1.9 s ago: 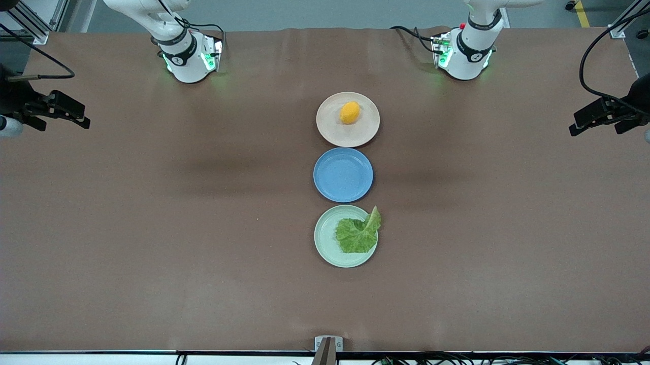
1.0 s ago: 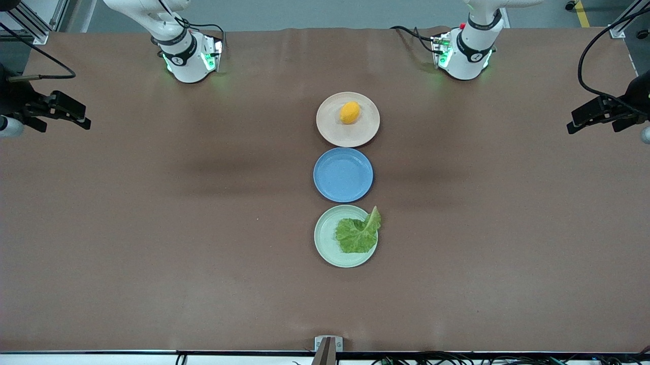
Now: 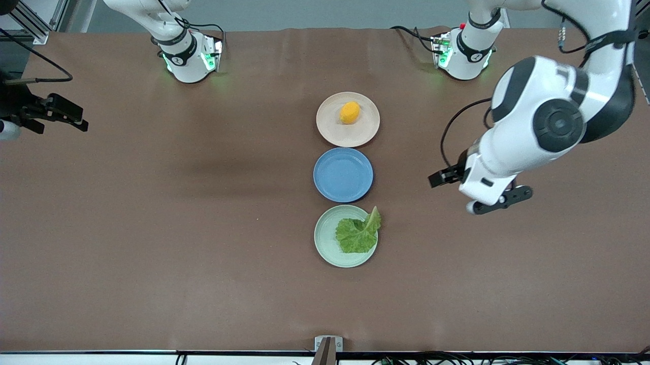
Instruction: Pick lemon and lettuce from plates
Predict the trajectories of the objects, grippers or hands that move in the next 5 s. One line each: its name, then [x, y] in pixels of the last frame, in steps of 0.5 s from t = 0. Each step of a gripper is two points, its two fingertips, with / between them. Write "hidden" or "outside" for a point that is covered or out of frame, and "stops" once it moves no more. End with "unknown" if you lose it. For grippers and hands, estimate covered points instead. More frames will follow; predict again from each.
robot's left gripper: [436, 183]/[468, 172] [382, 219]/[406, 201] [358, 250]/[363, 222] [358, 253]/[356, 226] [355, 249]/[353, 223] [357, 245]/[355, 219] [357, 244]/[356, 218] [357, 241]/[356, 222] [356, 235]/[355, 230] [355, 234]/[355, 232] [361, 233]/[361, 231]
robot's right gripper: [45, 130]/[86, 128] [74, 162]/[111, 160] [145, 141]/[179, 147] [251, 113]/[280, 122] [305, 110]/[329, 122] [326, 115]/[349, 127] [328, 119]/[350, 130] [334, 111]/[355, 122] [339, 108]/[358, 119] [342, 109]/[357, 116] [342, 117]/[357, 124]

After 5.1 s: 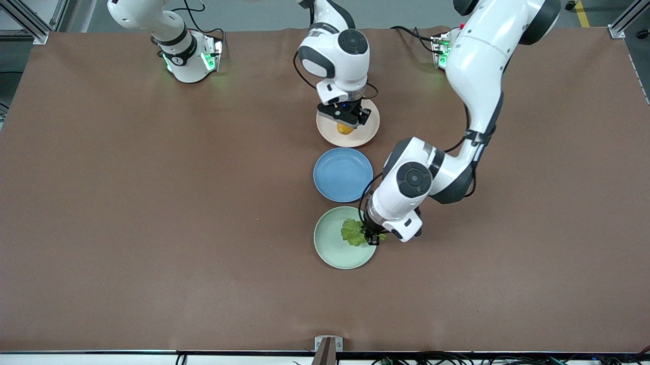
yellow lemon: [346, 124] [279, 153] [207, 177] [190, 181] [192, 182] [189, 182] stops
green lettuce leaf: [362, 233] [411, 212] [449, 199] [461, 200] stops
robot's left gripper: [363, 232]/[363, 230] [417, 216]/[417, 214] [452, 198]/[453, 197] [461, 202]/[462, 201] [462, 200]/[464, 200] [463, 205]/[478, 198] [486, 197]/[513, 188] [528, 173]/[560, 166] [566, 145]/[602, 138] [580, 136]/[618, 129] [580, 135]/[618, 128]
robot's right gripper: [339, 119]/[355, 126] [272, 153]/[292, 156] [190, 176]/[211, 178] [177, 180]/[196, 181] [185, 180]/[203, 180] [179, 183]/[196, 182] [174, 183]/[195, 182] [160, 186]/[187, 185] [113, 181]/[145, 178] [69, 178]/[106, 175] [68, 169]/[105, 168]

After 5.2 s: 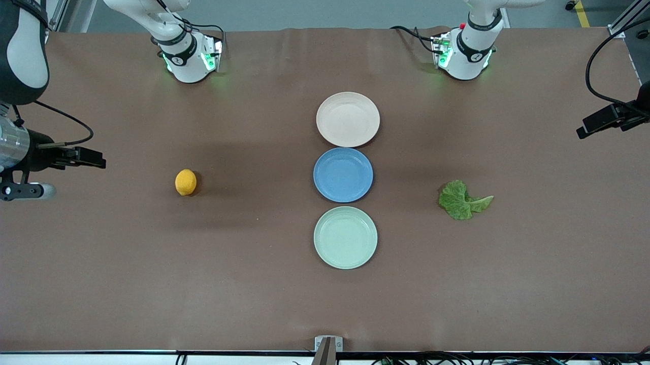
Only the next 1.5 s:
robot's right gripper: [66, 165]/[103, 164] [61, 147]/[100, 145] [57, 129]/[96, 127] [53, 124]/[93, 122]

